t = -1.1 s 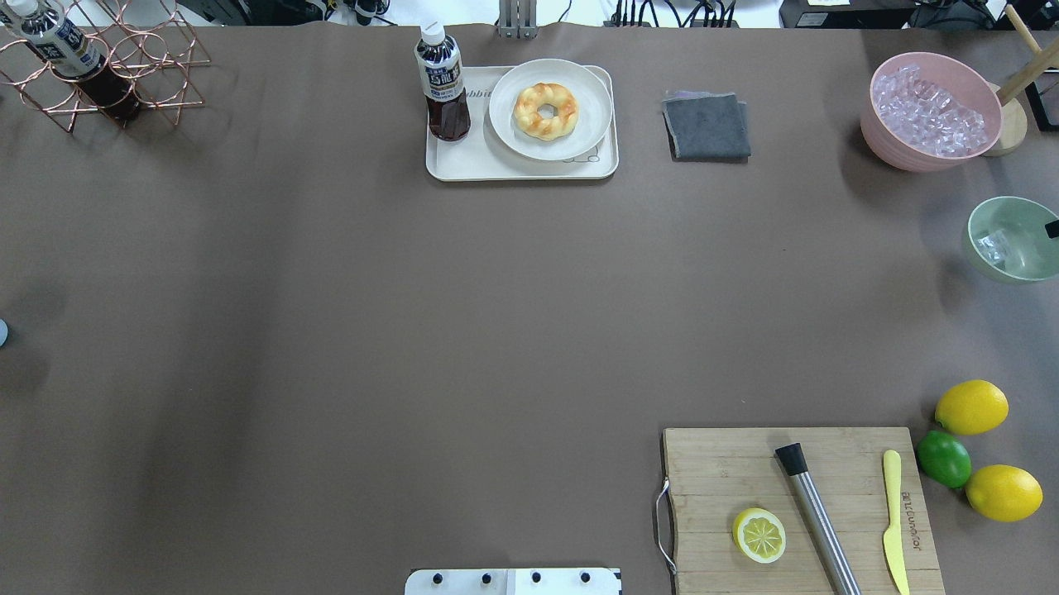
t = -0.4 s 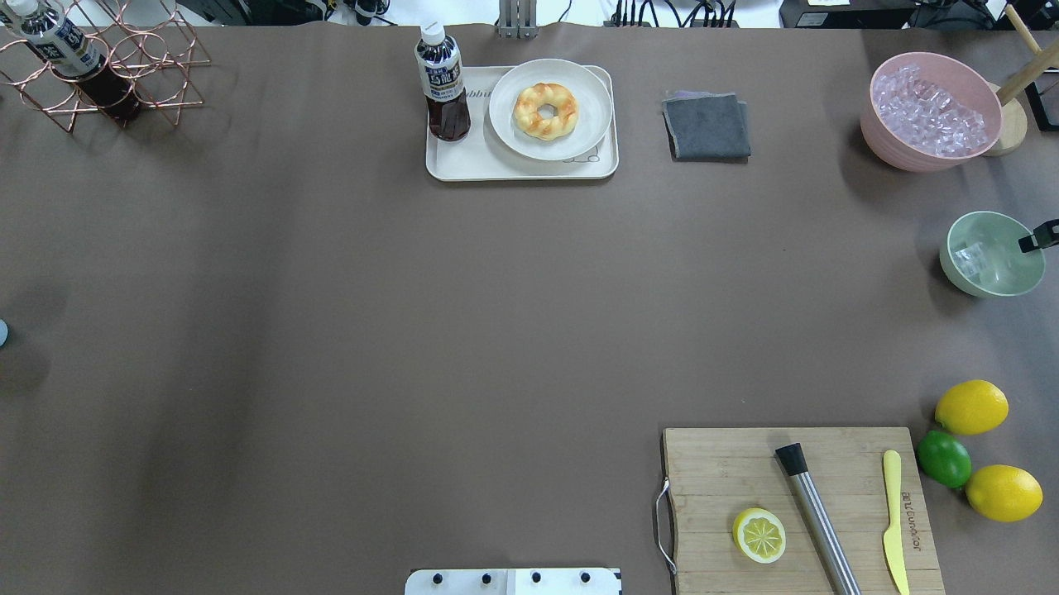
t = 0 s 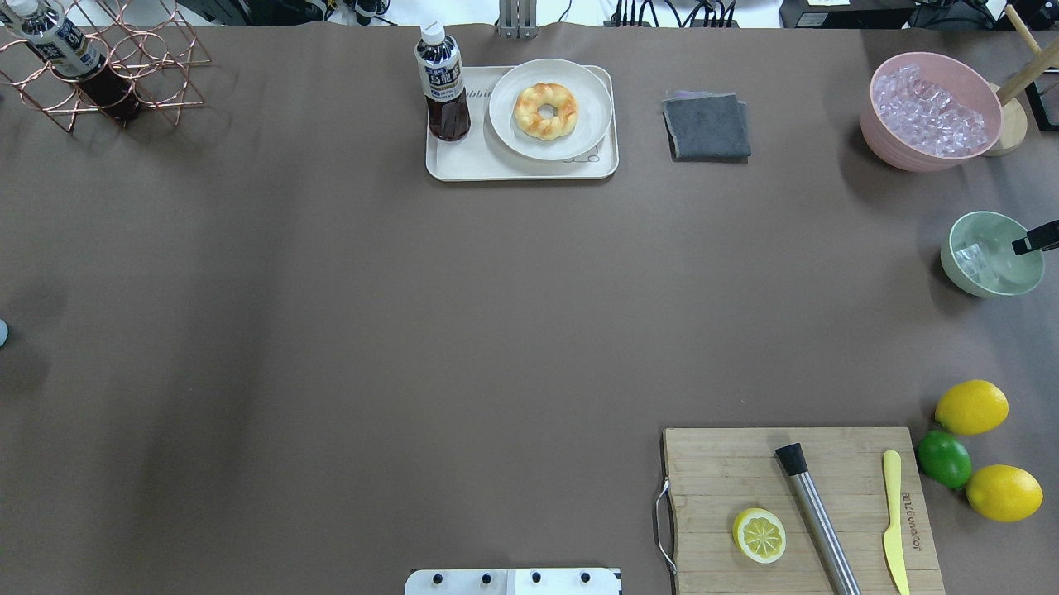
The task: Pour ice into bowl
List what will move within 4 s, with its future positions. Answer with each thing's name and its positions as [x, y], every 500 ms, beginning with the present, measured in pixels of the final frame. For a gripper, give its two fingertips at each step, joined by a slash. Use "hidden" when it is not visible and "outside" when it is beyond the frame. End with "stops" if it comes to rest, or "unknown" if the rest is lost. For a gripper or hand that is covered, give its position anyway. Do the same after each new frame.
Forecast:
robot's right gripper: [1022, 247]/[1037, 245] [1016, 230]/outside outside outside outside outside [1046, 163]/outside [1039, 164]/outside [1053, 165]/outside

